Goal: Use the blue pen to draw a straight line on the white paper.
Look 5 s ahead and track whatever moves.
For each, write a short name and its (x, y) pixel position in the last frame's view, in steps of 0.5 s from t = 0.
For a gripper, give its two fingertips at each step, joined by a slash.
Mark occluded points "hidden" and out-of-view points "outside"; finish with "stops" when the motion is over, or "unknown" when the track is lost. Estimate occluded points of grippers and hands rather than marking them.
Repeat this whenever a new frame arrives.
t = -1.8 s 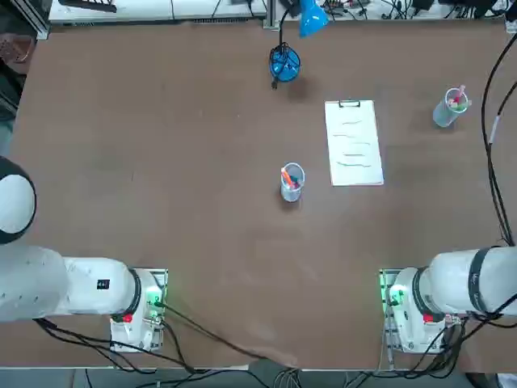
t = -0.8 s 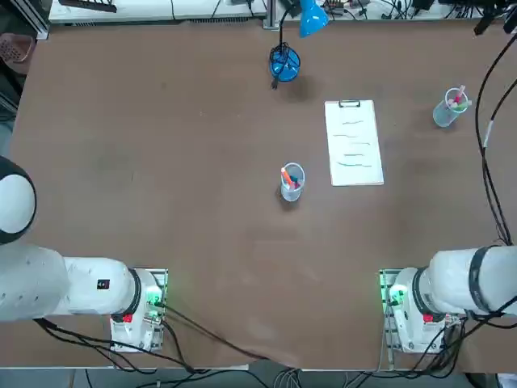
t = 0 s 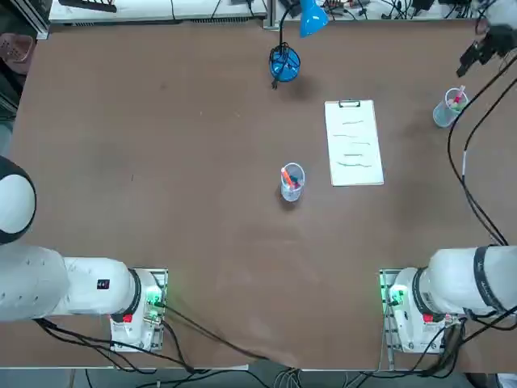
right gripper: (459, 75)/(482, 62) (456, 99)/(471, 87) (458, 104)/(467, 98) (457, 108)/(464, 103) (452, 112)/(460, 107) (447, 116)/(455, 111) (447, 116)/(454, 112) (447, 117)/(454, 112) (447, 117)/(453, 113) (447, 116)/(454, 112) (449, 113)/(455, 110)

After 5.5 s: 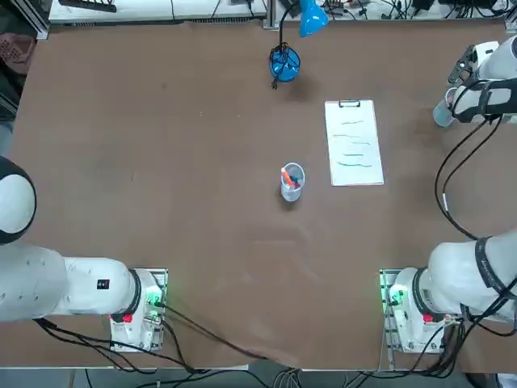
blue pen: (450, 110) (450, 110) (450, 110) (450, 110) (452, 108) (460, 103) (475, 85) (465, 76) (434, 80) (405, 97) (387, 107)
right gripper: (451, 109)/(456, 106) (451, 108)/(456, 105) (452, 107)/(455, 105) (452, 107)/(455, 105) (453, 103)/(456, 102) (462, 94)/(465, 93) (476, 74)/(480, 74) (466, 64)/(470, 64) (435, 66)/(439, 67) (405, 84)/(410, 84) (386, 96)/(391, 96)

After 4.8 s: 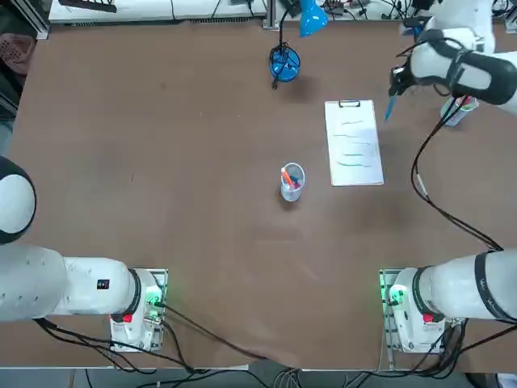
blue pen: (391, 106) (382, 109) (373, 112) (372, 105) (370, 105) (365, 106) (358, 107) (352, 107) (351, 103) (365, 89) (402, 83)
right gripper: (391, 95)/(396, 95) (382, 98)/(387, 98) (372, 102)/(377, 102) (371, 96)/(376, 96) (370, 96)/(374, 96) (364, 97)/(369, 97) (357, 98)/(362, 98) (351, 98)/(356, 98) (350, 95)/(355, 95) (364, 79)/(369, 79) (401, 70)/(406, 70)

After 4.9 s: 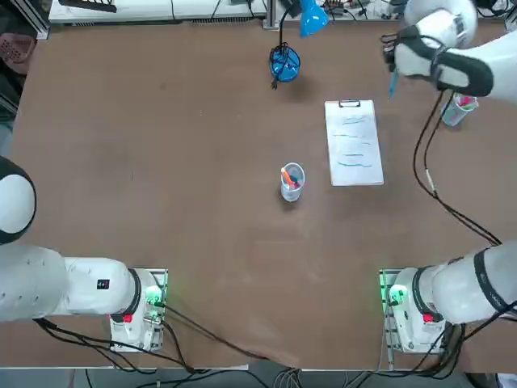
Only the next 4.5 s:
blue pen: (393, 83) (429, 82) (465, 85) (474, 87) (475, 87) (471, 88) (465, 96) (457, 108) stops
right gripper: (393, 70)/(397, 70) (428, 70)/(433, 70) (466, 74)/(471, 74) (476, 75)/(481, 76) (477, 74)/(482, 74) (475, 74)/(479, 75) (474, 70)/(484, 68) (478, 57)/(500, 49) (488, 27)/(511, 22) (479, 10)/(512, 11)

